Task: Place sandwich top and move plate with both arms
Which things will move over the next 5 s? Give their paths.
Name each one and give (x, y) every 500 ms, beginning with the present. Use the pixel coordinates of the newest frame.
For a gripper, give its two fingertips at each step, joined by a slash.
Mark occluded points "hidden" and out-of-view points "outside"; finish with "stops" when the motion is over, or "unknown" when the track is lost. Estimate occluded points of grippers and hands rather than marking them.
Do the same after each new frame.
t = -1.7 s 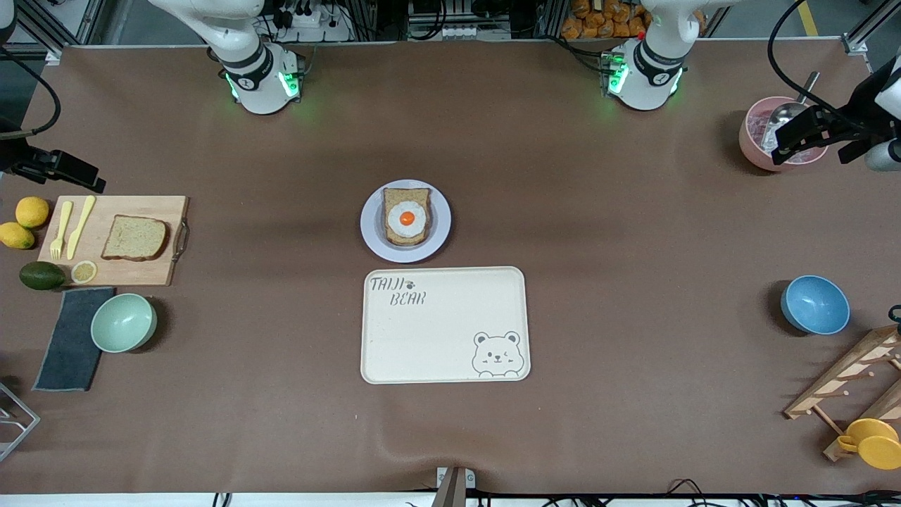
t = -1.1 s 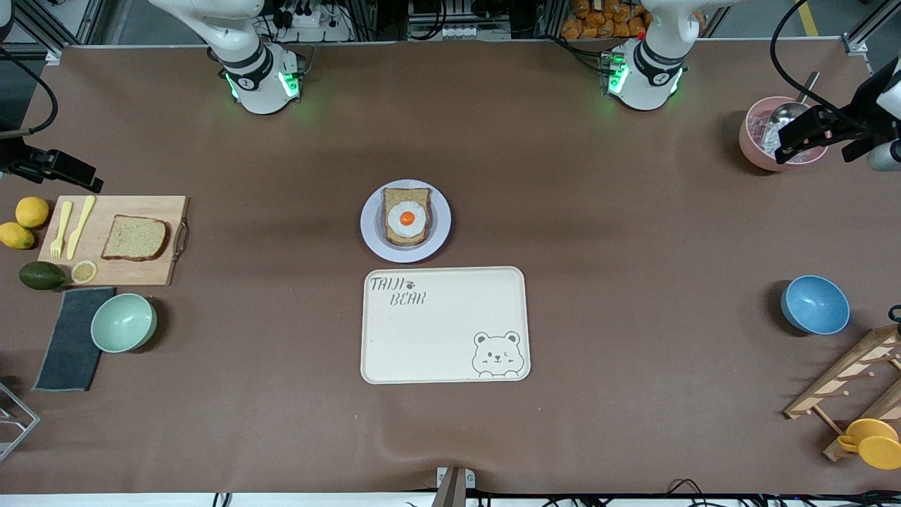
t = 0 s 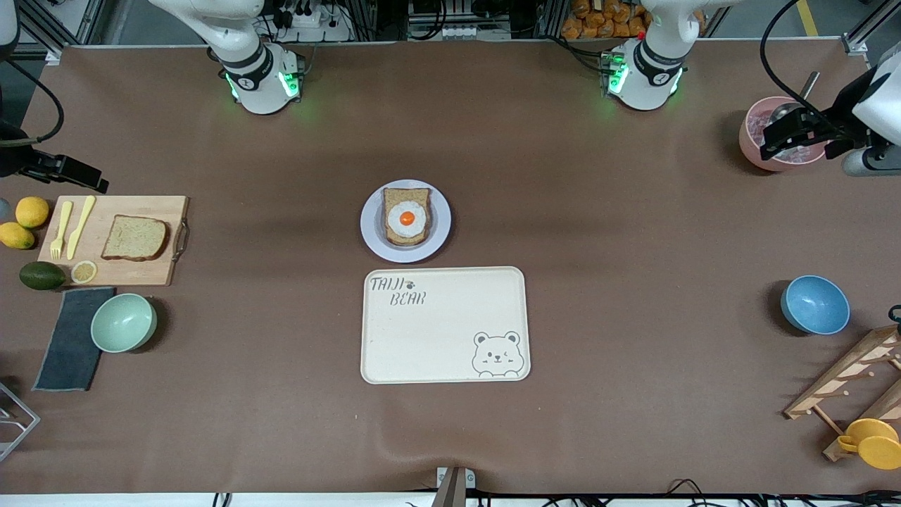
robot's right gripper: (52, 178)/(104, 187) (53, 187)/(102, 194) (66, 206)/(109, 212) (70, 233)/(111, 237) (66, 235)/(102, 237) (85, 238)/(118, 239) (97, 236)/(126, 237) (108, 236)/(122, 236) (110, 236)/(111, 236) (97, 239)/(99, 239) (92, 231)/(93, 231)

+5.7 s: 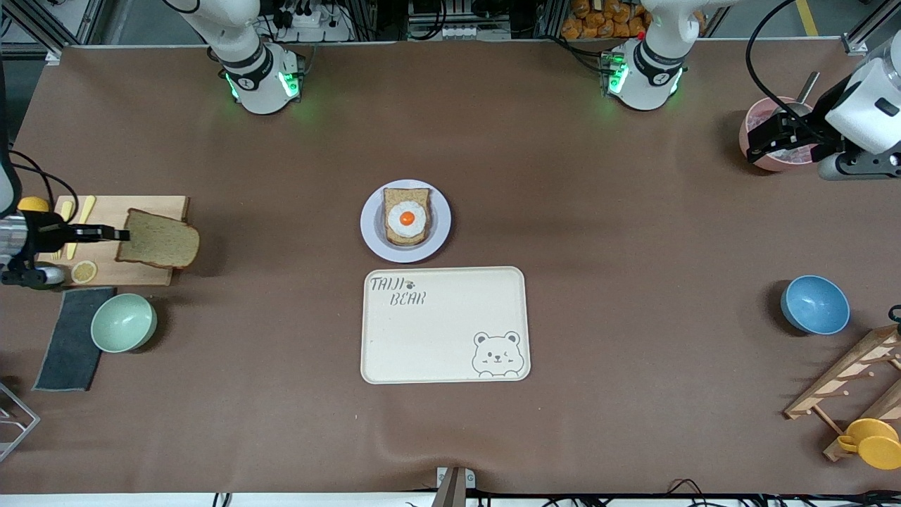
plain bread slice: (158, 239) (235, 233) (311, 227) (378, 220) (395, 217) stops
robot's left gripper: (751, 158)/(809, 157) (749, 159)/(808, 158) (737, 166)/(793, 166) (693, 184)/(741, 187) (635, 191)/(677, 192) (605, 188)/(642, 188) (571, 199)/(603, 197) (503, 211)/(531, 208) (469, 214)/(495, 210) (443, 217)/(466, 216) (440, 222)/(460, 225)
robot's right gripper: (127, 235)/(129, 235) (206, 235)/(208, 235) (295, 223)/(296, 224) (351, 216)/(353, 216) (370, 211)/(371, 212) (370, 208)/(371, 208) (362, 209)/(371, 211) (313, 229)/(337, 233) (226, 250)/(261, 248) (112, 228)/(159, 226) (44, 188)/(96, 190)

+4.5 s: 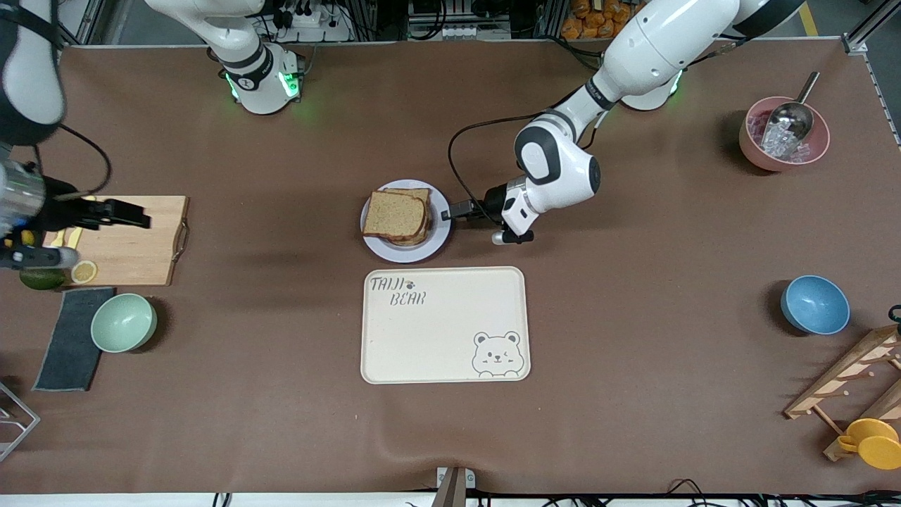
robot's left gripper: (443, 217)/(465, 217) (440, 223)/(460, 225) (444, 226)/(462, 230) (442, 226)/(458, 231) (439, 221)/(452, 229) (440, 221)/(450, 230) (439, 220)/(447, 228) (439, 220)/(446, 227) (437, 219)/(441, 223) stops
robot's right gripper: (104, 226)/(151, 224) (40, 183)/(92, 186) (30, 167)/(82, 172) (8, 164)/(67, 171) (20, 167)/(76, 170) (15, 169)/(70, 171) stops

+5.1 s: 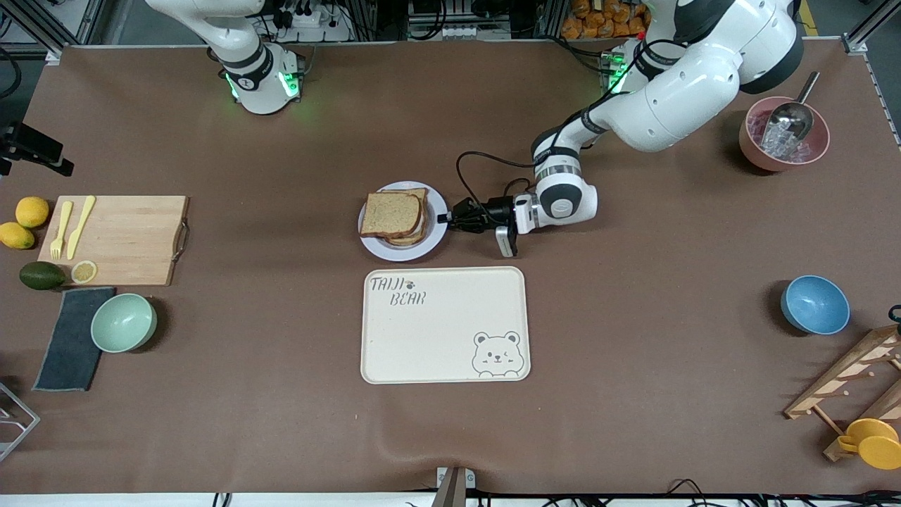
plain bread slice: (390, 215) (386, 220) (384, 228) (402, 262) (426, 296) (462, 316) (467, 321) (461, 320) stops
round white plate: (403, 221) (397, 224) (395, 232) (413, 265) (439, 296) (474, 315) (480, 320) (474, 318) stops
bread slice with fried egg: (403, 217) (397, 218) (395, 226) (410, 258) (434, 289) (469, 307) (474, 312) (468, 311) stops
robot's left gripper: (437, 220)/(438, 221) (432, 221)/(433, 222) (433, 227)/(433, 228) (454, 257)/(454, 258) (478, 285)/(478, 286) (518, 306)/(518, 307) (518, 309)/(518, 309) (506, 308)/(507, 308) stops

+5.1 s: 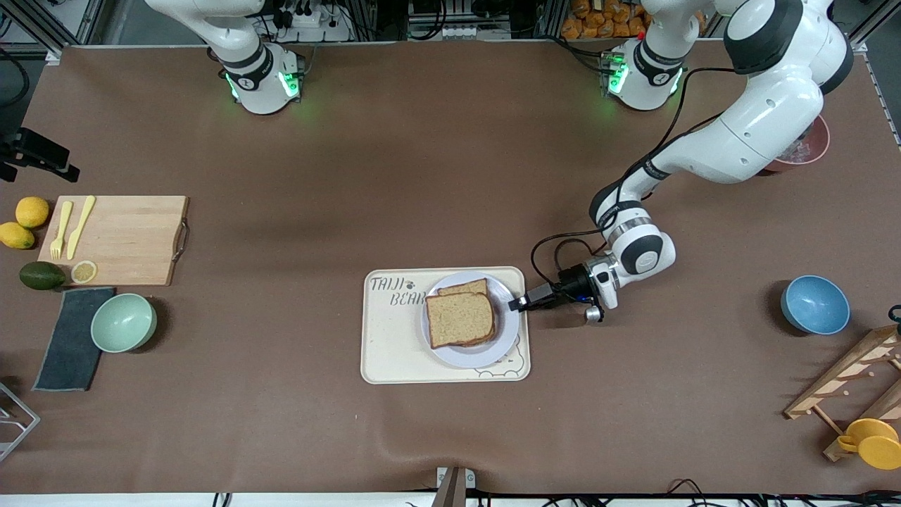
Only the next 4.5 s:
robot's left gripper: (510, 309)/(513, 311) (514, 305)/(517, 307) (519, 300)/(523, 301) (527, 290)/(532, 292) (542, 279)/(550, 281) (583, 258)/(597, 261) (686, 231)/(710, 238) (747, 218)/(804, 231) (782, 222)/(845, 230) (782, 209)/(847, 211)

